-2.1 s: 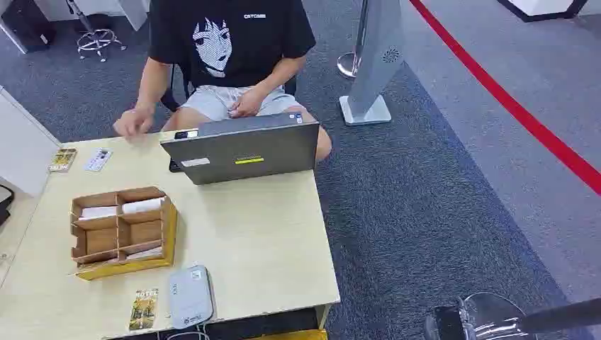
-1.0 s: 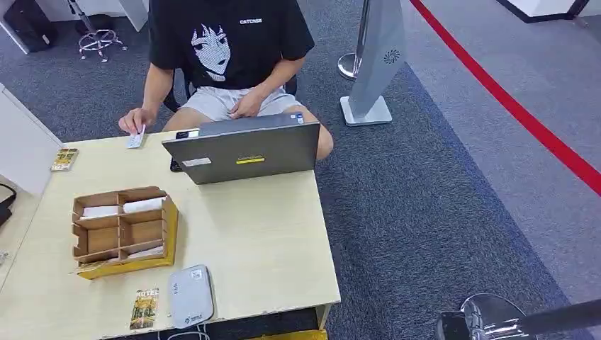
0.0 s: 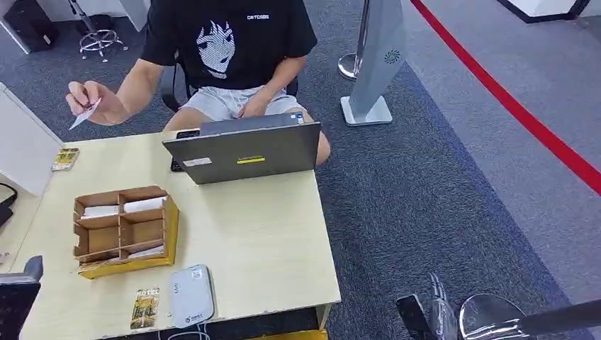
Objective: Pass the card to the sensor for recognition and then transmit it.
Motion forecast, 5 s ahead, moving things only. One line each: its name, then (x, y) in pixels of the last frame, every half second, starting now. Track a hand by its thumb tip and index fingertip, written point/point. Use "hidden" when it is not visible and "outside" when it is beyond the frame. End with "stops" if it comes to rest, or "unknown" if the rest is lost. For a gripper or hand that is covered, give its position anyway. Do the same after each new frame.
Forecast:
white ID card: (85, 114) (56, 151) (45, 193) (54, 203) (81, 225) (137, 266) (164, 280) (145, 256) (93, 214) (38, 204) (76, 184)
yellow hotel key card: (63, 160) (63, 160) (63, 160) (63, 160) (63, 160) (63, 160) (63, 160) (63, 160) (63, 160) (63, 160) (74, 167)
human hand on the left: (96, 100)/(85, 103) (64, 147)/(55, 148) (55, 184)/(46, 189) (103, 155)/(95, 161) (138, 135)/(132, 142) (154, 130)/(149, 134) (156, 126)/(151, 130) (134, 124)/(131, 130) (143, 184)/(101, 182) (100, 186)/(54, 195) (116, 177)/(78, 188)
left robot hand: (37, 257)/(0, 254) (21, 238)/(3, 214) (33, 208)/(19, 178) (48, 211)/(41, 194) (79, 228)/(77, 219) (134, 268)/(132, 257) (160, 283)/(158, 271) (142, 259)/(140, 249) (92, 218)/(91, 208) (39, 208)/(36, 197) (56, 240)/(45, 207)
right robot hand: (438, 302)/(432, 273) (430, 301)/(426, 272) (419, 292)/(414, 264) (421, 293)/(417, 265) (426, 294)/(422, 266) (434, 296)/(431, 267) (440, 297)/(437, 268) (442, 297)/(439, 268) (436, 294)/(433, 266) (426, 293)/(424, 265) (431, 295)/(428, 266)

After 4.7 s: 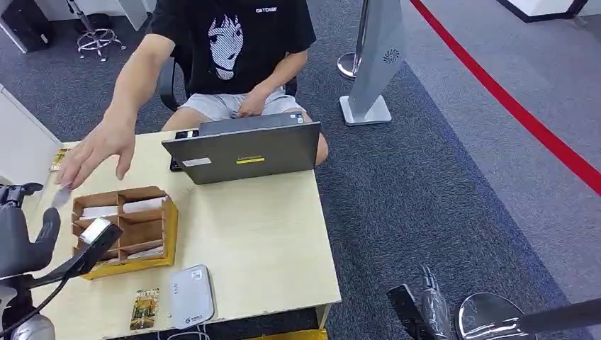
white ID card: (63, 193) (85, 177) (106, 160) (119, 150) hidden (119, 150) stops
yellow hotel key card: (63, 160) (81, 171) (98, 183) (113, 218) (113, 260) stops
human hand on the left: (120, 178)/(71, 188) (113, 176)/(82, 188) (106, 175)/(92, 189) (113, 207)/(110, 220) (121, 253)/(106, 274) (147, 113)/(142, 117) (188, 110)/(182, 115) (218, 107)/(212, 114) (214, 112)/(208, 116) stops
left robot hand: (52, 210)/(41, 187) (59, 260)/(48, 221) (67, 309)/(55, 255) (60, 338)/(49, 276) (34, 334)/(20, 271) (34, 321)/(24, 258) (62, 308)/(56, 247) (89, 294)/(87, 235) (101, 293)/(101, 234) (116, 290)/(115, 233) (126, 284)/(123, 227)
right robot hand: (426, 294)/(424, 266) (434, 295)/(431, 267) (441, 296)/(439, 268) (443, 296)/(441, 267) (436, 291)/(434, 263) (430, 289)/(427, 260) (426, 289)/(424, 260) (424, 288)/(421, 260) (422, 288)/(418, 260) (420, 286)/(415, 258) (417, 286)/(413, 258)

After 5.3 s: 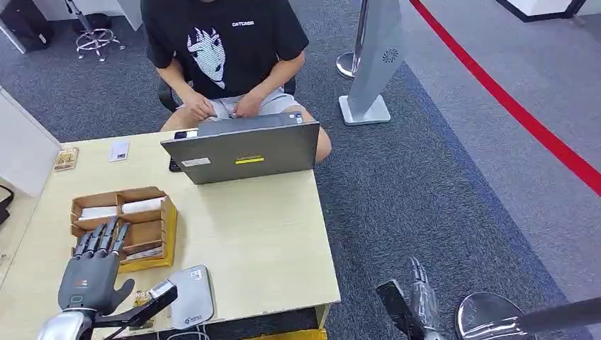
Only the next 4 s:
yellow hotel key card: (113, 260) (113, 260) hidden hidden hidden hidden (111, 220) (61, 211) (67, 154)
human hand on the left: (214, 113)/(208, 117) (214, 113)/(208, 117) (214, 113)/(208, 117) (214, 113)/(208, 117) (215, 113)/(208, 117) (213, 105)/(210, 111) (119, 144)/(118, 153) (76, 202)/(57, 199) (77, 151)/(69, 156)
left robot hand: (131, 281)/(128, 224) (132, 279)/(129, 223) (136, 277)/(132, 221) (142, 277)/(138, 222) (143, 270)/(143, 234) (140, 250)/(137, 237) (119, 222)/(119, 210) (71, 212)/(69, 202) (74, 218)/(52, 177)
right robot hand: (416, 286)/(412, 257) (413, 284)/(407, 256) (408, 283)/(403, 255) (405, 282)/(400, 255) (403, 281)/(397, 254) (397, 279)/(392, 251) stops

